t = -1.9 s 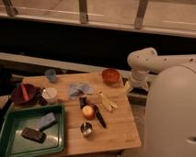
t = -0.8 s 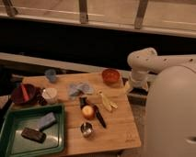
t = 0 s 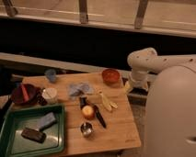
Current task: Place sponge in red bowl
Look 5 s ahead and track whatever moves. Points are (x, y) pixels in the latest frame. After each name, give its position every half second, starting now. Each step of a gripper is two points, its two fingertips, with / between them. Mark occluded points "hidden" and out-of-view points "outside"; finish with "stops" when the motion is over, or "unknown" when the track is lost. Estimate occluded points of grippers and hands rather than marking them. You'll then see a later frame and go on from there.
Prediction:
robot's right gripper: (126, 93)/(146, 90) (121, 93)/(141, 87) (102, 92)/(120, 83) (79, 102)/(94, 87) (68, 110)/(83, 92) (67, 111)/(81, 93) (51, 113)/(64, 95) (40, 123)/(47, 102) (39, 125)/(45, 103) (39, 131)/(41, 110) (44, 132)/(43, 112)

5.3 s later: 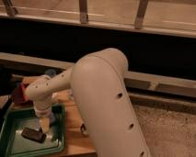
blue sponge: (47, 122) (47, 122) (47, 122) (46, 124) (44, 122) (45, 115) (51, 106) (61, 99) (70, 92) (74, 90) (79, 81)
robot's right gripper: (46, 131)/(44, 112) (47, 131)/(44, 113) (48, 131)/(45, 115) (48, 126)/(48, 120) (47, 123)/(46, 119) (43, 117)/(43, 112) (54, 106)/(55, 102) (70, 94)/(73, 90) (73, 92)/(75, 88) (74, 91)/(77, 88) (80, 81)/(83, 78)

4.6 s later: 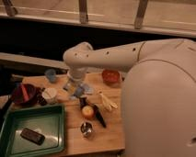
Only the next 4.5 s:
blue sponge: (74, 89) (80, 79) (87, 76) (94, 73) (99, 72) (114, 70) (110, 69) (110, 69) (111, 69) (111, 73)
robot's right gripper: (75, 90)/(78, 86) (81, 78)/(84, 76) (90, 73)/(92, 71) (94, 73)/(97, 71) (99, 72)/(102, 70) (115, 70)/(119, 68) (110, 69)/(113, 68) (108, 71)/(114, 67) (106, 72)/(119, 65) (106, 72)/(119, 66)

